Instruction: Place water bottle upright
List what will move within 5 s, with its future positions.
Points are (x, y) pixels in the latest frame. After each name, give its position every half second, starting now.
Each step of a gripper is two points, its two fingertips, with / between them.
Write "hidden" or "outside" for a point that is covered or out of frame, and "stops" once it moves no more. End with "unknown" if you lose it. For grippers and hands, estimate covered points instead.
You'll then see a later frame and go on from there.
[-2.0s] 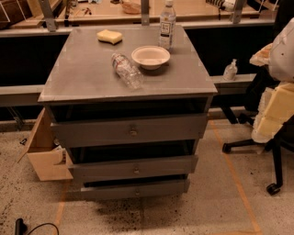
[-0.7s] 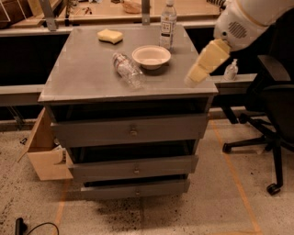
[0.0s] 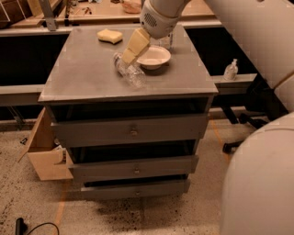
clear water bottle with red label: (127, 70) (127, 70) (127, 70) (126, 70) (126, 70) (125, 70) (124, 70) (120, 70) (117, 71) (114, 69) (113, 59)
robot gripper with yellow fingers: (123, 66)/(142, 39) (124, 65)/(144, 40) (116, 63)/(144, 43) (108, 69)/(142, 53) (100, 75)/(140, 63) (95, 78)/(138, 69) (93, 76)/(136, 66) (92, 74)/(130, 62) (96, 77)/(122, 65) (99, 75)/(116, 63) (99, 63)/(112, 53)

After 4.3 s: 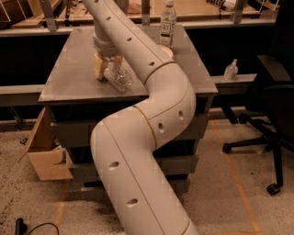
clear water bottle with red label: (114, 73) (113, 63) (113, 53) (111, 44) (112, 36) (114, 34) (112, 45) (111, 53) (107, 48) (99, 44) (93, 47)
robot gripper with yellow fingers: (100, 78)/(117, 67) (99, 67)/(113, 56) (98, 55)/(110, 45) (96, 45)/(106, 35) (96, 35)/(105, 25) (97, 32)/(105, 22) (95, 43)/(103, 31) (94, 50)/(102, 37) (91, 45)/(99, 34) (84, 40)/(92, 31) (80, 43)/(90, 34)

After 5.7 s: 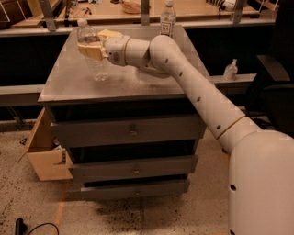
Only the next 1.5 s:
robot gripper with yellow fingers: (79, 49)/(90, 38) (80, 51)/(91, 40) (81, 58)/(101, 40) (83, 65)/(114, 40)

